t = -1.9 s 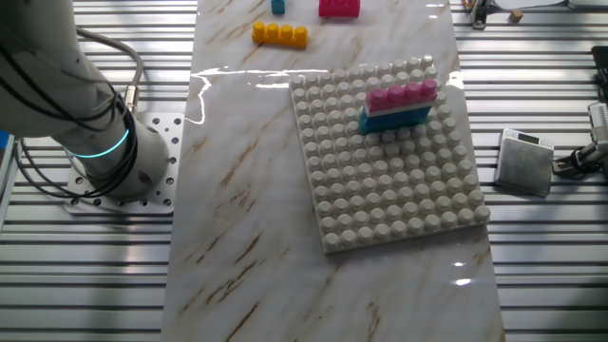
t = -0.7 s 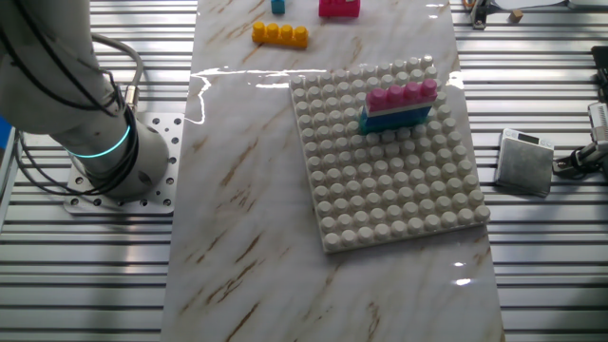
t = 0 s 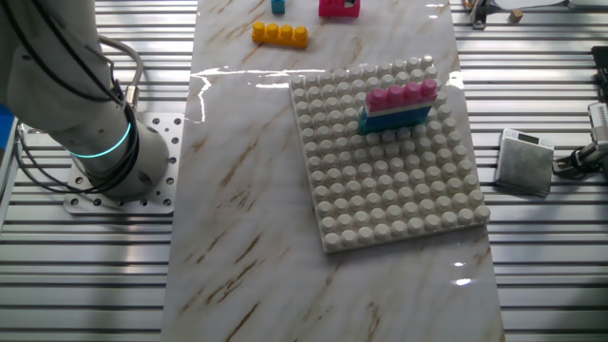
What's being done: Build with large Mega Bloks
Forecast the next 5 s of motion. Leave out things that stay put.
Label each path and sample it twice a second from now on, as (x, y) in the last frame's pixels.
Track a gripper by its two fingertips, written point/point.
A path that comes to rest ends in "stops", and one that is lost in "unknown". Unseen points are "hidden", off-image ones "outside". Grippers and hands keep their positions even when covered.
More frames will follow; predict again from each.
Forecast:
magenta three-stud block: (339, 5) (340, 6) (343, 2) (347, 0) (351, 0) (351, 0) (353, 2) (359, 11) (365, 19) (369, 24) (370, 25)
gripper: outside/(347, 8) outside/(349, 10) outside/(351, 1) outside outside outside outside (373, 8)/(377, 16) (376, 13)/(381, 21) stops

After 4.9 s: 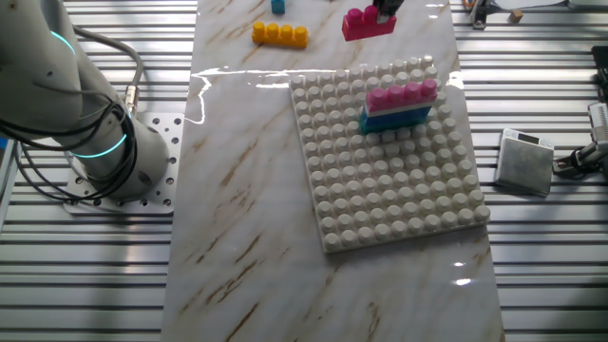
magenta three-stud block: (369, 23) (375, 36) (381, 47) (395, 78) (410, 77) (412, 80) (414, 82) stops
gripper: (376, 13)/(379, 21) (380, 16)/(383, 24) (393, 41)/(397, 49) (403, 63)/(407, 72) (418, 62)/(422, 71) (422, 65)/(425, 74) (421, 69)/(425, 78) (422, 73)/(425, 82) stops

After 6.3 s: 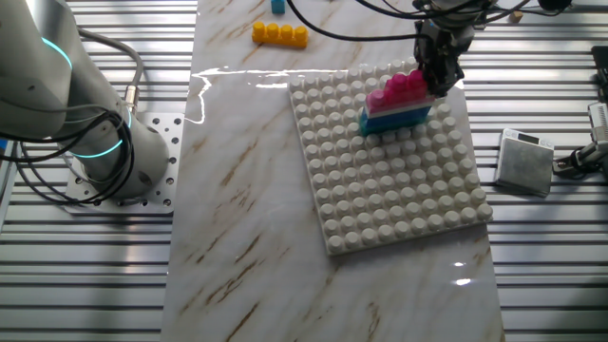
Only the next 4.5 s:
gripper: (422, 79)/(426, 88) (422, 79)/(426, 88) (420, 34)/(433, 61) (418, 20)/(439, 61) (420, 31)/(436, 59) (426, 44)/(429, 49) (428, 52)/(428, 52) (456, 99)/(456, 99) (459, 123)/(459, 123) (462, 124)/(462, 124)

